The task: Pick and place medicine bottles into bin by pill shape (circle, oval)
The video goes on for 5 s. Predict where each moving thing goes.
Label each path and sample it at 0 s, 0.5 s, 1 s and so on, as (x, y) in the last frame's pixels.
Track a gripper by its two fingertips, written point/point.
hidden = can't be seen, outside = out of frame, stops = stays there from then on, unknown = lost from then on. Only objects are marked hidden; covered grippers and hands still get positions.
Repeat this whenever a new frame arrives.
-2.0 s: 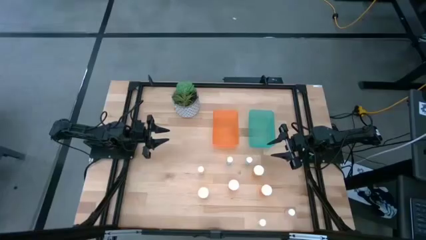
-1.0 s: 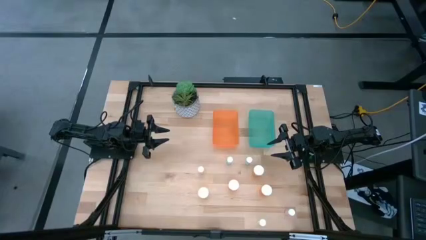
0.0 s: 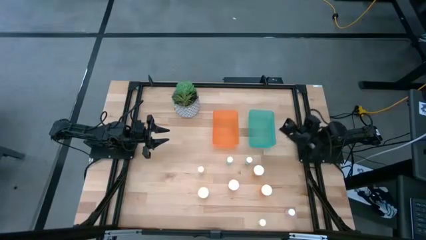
robot's left gripper: (171, 132)/(170, 140) (171, 132)/(170, 140) (171, 132)/(170, 140) (171, 132)/(170, 140) (171, 132)/(170, 140) (171, 132)/(170, 140) (167, 124)/(166, 130) (166, 112)/(165, 118) (200, 126)/(201, 135) (209, 149)/(208, 158) (197, 160)/(197, 171)
robot's right gripper: (288, 135)/(281, 129) (281, 125)/(276, 118) (262, 133)/(267, 126) (250, 154)/(256, 148) (247, 156)/(255, 150) (247, 153)/(254, 147) stops

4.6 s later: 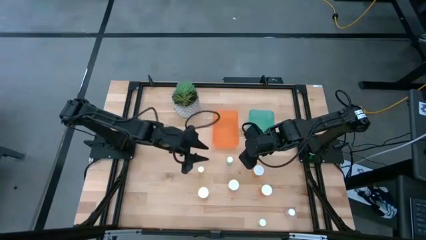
robot's left gripper: (208, 150)/(208, 160) (196, 161)/(195, 173) (196, 164)/(196, 174) (200, 163)/(199, 173) (202, 164)/(202, 175) (202, 165)/(202, 171) (220, 132)/(221, 137) (223, 118)/(224, 122) stops
robot's right gripper: (245, 155)/(252, 148) (245, 155)/(252, 148) (245, 155)/(251, 148) (244, 155)/(251, 148) (244, 155)/(251, 148) (244, 155)/(250, 148) (255, 129)/(263, 122) (259, 126)/(267, 119) stops

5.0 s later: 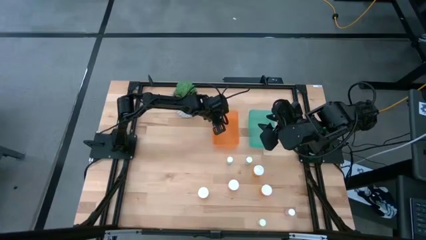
small white-capped greenish vial: (230, 161) (230, 161) (230, 161) (230, 161) (230, 161) (230, 161) (230, 161) hidden hidden hidden (244, 167)
large white-capped pill bottle: (203, 193) (203, 193) (203, 193) (203, 193) hidden hidden hidden hidden (240, 177) stops
large white-capped pill bottle: (234, 185) (234, 185) (234, 185) (234, 185) (234, 185) (234, 185) (236, 186) (243, 187) (250, 188) stops
robot's left gripper: (220, 117)/(222, 122) (222, 114)/(225, 121) (231, 119)/(233, 126) (209, 155)/(207, 163) (189, 179)/(186, 187) (199, 186)/(199, 194) (217, 183)/(219, 191) (231, 171)/(233, 179) (227, 161)/(230, 169) (227, 154)/(228, 162) (223, 154)/(223, 162)
robot's right gripper: (259, 125)/(267, 117) (259, 125)/(267, 118) (259, 126)/(267, 118) (266, 136)/(273, 128) (271, 145)/(277, 137) (271, 146)/(277, 137) (282, 156)/(284, 144) (288, 154)/(289, 143) (289, 153)/(289, 142) (289, 153)/(289, 142) (287, 150)/(288, 139)

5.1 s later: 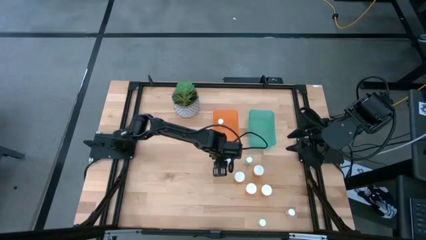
robot's left gripper: (223, 155)/(223, 163) (228, 155)/(228, 163) (234, 156)/(234, 164) (241, 156)/(241, 164) (245, 156)/(245, 164) (247, 155)/(247, 163) (250, 155)/(250, 163) (252, 156)/(251, 164) (251, 156)/(251, 164) (251, 157)/(251, 163) (253, 151)/(253, 156)

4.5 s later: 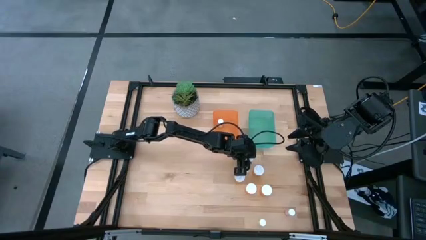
small white-capped vial: (250, 160) hidden hidden hidden (211, 128) (227, 133) (229, 131) (232, 129) (233, 131) (233, 131) hidden
robot's left gripper: (251, 157)/(251, 163) (253, 151)/(253, 156) (234, 124)/(234, 128) (221, 126)/(221, 130) (211, 127)/(212, 131) (228, 131)/(229, 135) (232, 126)/(233, 129) (232, 127)/(232, 131) (233, 127)/(234, 131) (233, 126)/(234, 132) (239, 121)/(240, 128)

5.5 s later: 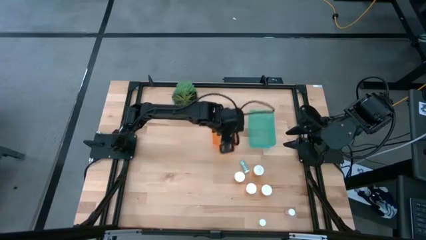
robot's left gripper: (233, 132)/(233, 141) (221, 153)/(222, 161) (202, 137)/(203, 147) (179, 117)/(181, 127) (169, 116)/(171, 126) (170, 121)/(171, 131) (171, 121)/(172, 131) (171, 119)/(172, 129) (173, 119)/(174, 129) stops
robot's right gripper: (284, 145)/(287, 135) (285, 167)/(289, 157) (273, 178)/(275, 168) (265, 176)/(270, 166) (264, 175)/(268, 162) (261, 177)/(264, 164) (256, 178)/(257, 165) (256, 175)/(259, 167) (260, 143)/(266, 135) (264, 121)/(271, 115) (255, 121)/(262, 117)

